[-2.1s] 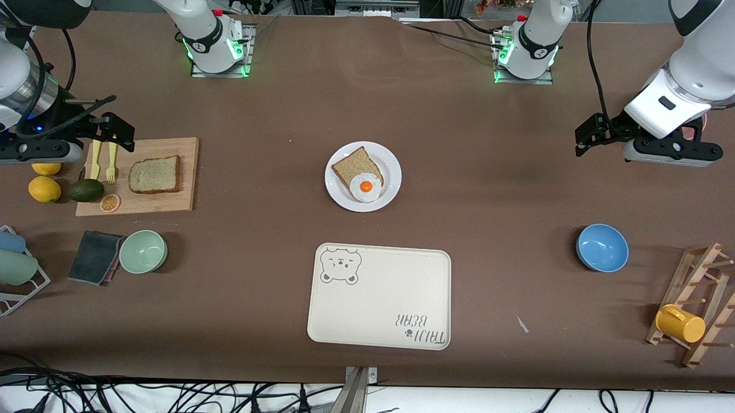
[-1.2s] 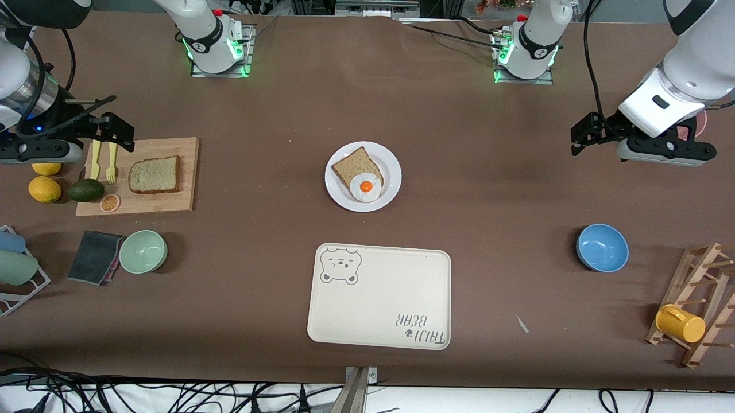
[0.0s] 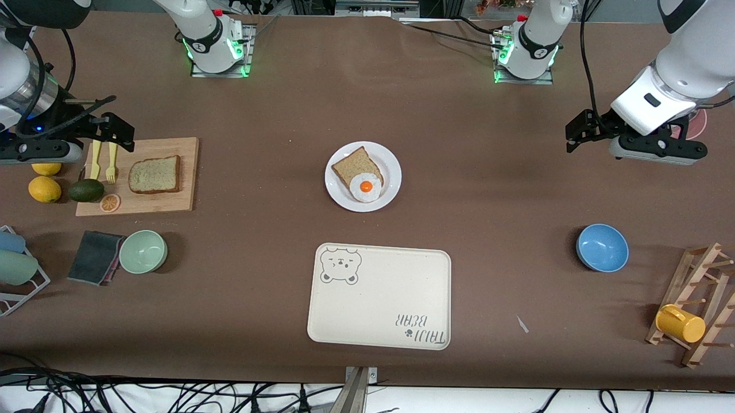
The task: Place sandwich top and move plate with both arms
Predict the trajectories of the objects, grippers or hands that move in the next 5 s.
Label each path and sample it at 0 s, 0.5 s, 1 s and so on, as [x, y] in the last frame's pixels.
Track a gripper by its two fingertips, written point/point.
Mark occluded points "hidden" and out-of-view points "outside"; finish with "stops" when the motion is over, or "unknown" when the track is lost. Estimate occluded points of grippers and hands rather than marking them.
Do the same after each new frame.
robot's right gripper: [85, 148]/[131, 147] [85, 148]/[131, 147] [85, 148]/[131, 147] [85, 148]/[131, 147] [85, 148]/[131, 147] [85, 148]/[131, 147] [85, 148]/[131, 147] [86, 149]/[132, 148] [93, 153]/[138, 151] [117, 159]/[163, 154] [130, 161]/[174, 158]

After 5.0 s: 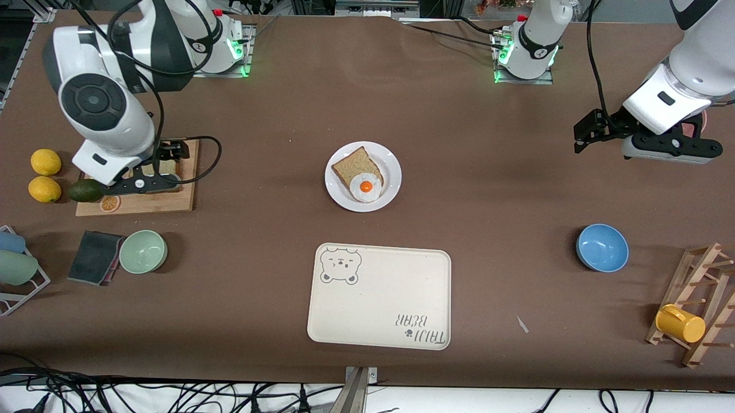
robot's right gripper: [132, 161]/[175, 158] [146, 170]/[186, 168] [149, 169]/[186, 169] [154, 168]/[188, 170] [157, 172]/[186, 174] [159, 173]/[186, 175] [162, 173]/[183, 175] [169, 174]/[180, 175] [172, 175]/[175, 175] [163, 171]/[166, 171] [203, 159]/[205, 159]

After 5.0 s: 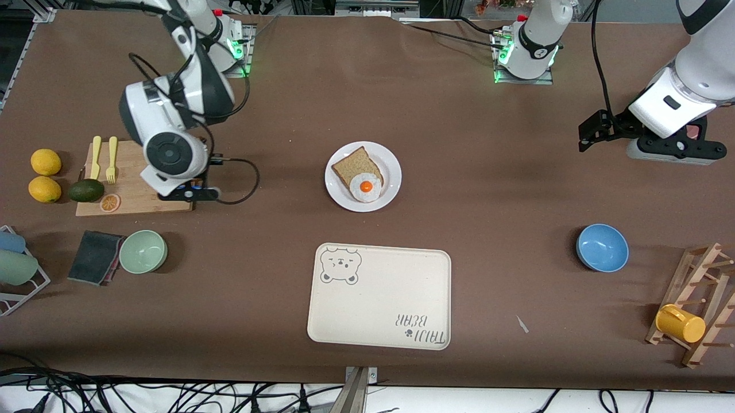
plain bread slice: hidden [270, 154] [329, 156] [346, 159] [354, 162] [361, 165] stops
robot's left gripper: [581, 147]/[626, 152] [582, 148]/[626, 153] [582, 148]/[627, 153] [586, 149]/[630, 153] [586, 149]/[630, 153] [586, 149]/[631, 153] [588, 149]/[632, 153] [553, 153]/[593, 159] [490, 166]/[521, 175] [431, 182]/[458, 193] [402, 188]/[424, 198]
robot's right gripper: [198, 159]/[200, 159] [288, 139]/[290, 139] [347, 140]/[349, 140] [371, 150]/[373, 150] [377, 159]/[383, 158] [367, 165]/[396, 160] [319, 160]/[353, 158] [237, 151]/[276, 153] [118, 142]/[162, 143] [87, 130]/[131, 130] [92, 137]/[136, 136]

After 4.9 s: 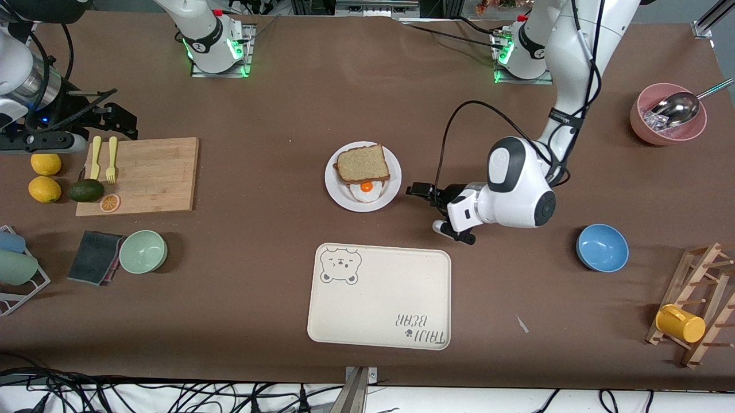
plain bread slice: [363, 164] [363, 164] [363, 164] [362, 162] [360, 161] [359, 160] [362, 168] [370, 196] [383, 248] [385, 282] [375, 282]
white round plate: [363, 177] [363, 177] [363, 177] [362, 176] [362, 175] [361, 176] [366, 184] [375, 213] [389, 265] [394, 298] [383, 298]
bread slice with fried egg: [358, 173] [358, 173] [358, 173] [358, 172] [358, 171] [358, 172] [362, 181] [372, 208] [385, 261] [389, 294] [378, 293]
robot's left gripper: [408, 190]/[430, 201] [394, 176]/[411, 185] [404, 172]/[415, 178] [394, 171]/[402, 176] [385, 169]/[392, 173] [387, 172]/[388, 173] [392, 177]/[393, 177] [396, 201]/[397, 201] [409, 249]/[410, 249] [421, 285]/[422, 285] [406, 280]/[406, 279]

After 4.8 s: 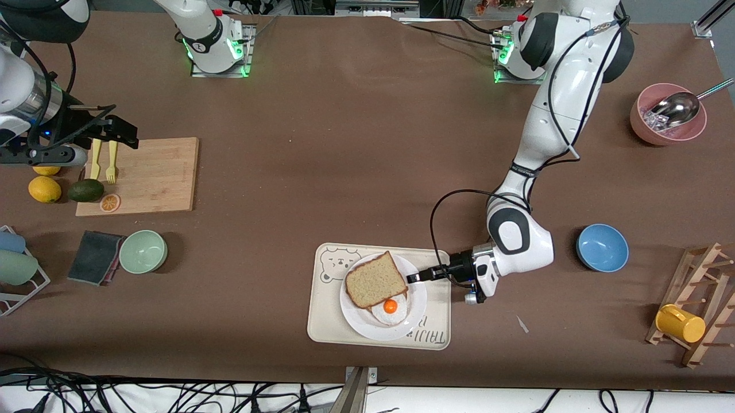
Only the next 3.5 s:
robot's left gripper: [408, 280]/[408, 280] [405, 280]/[406, 280] [407, 285]/[417, 284] [424, 284]/[445, 286] [467, 262]/[496, 272] [516, 231]/[553, 241] [568, 172]/[613, 183] [594, 134]/[639, 142]

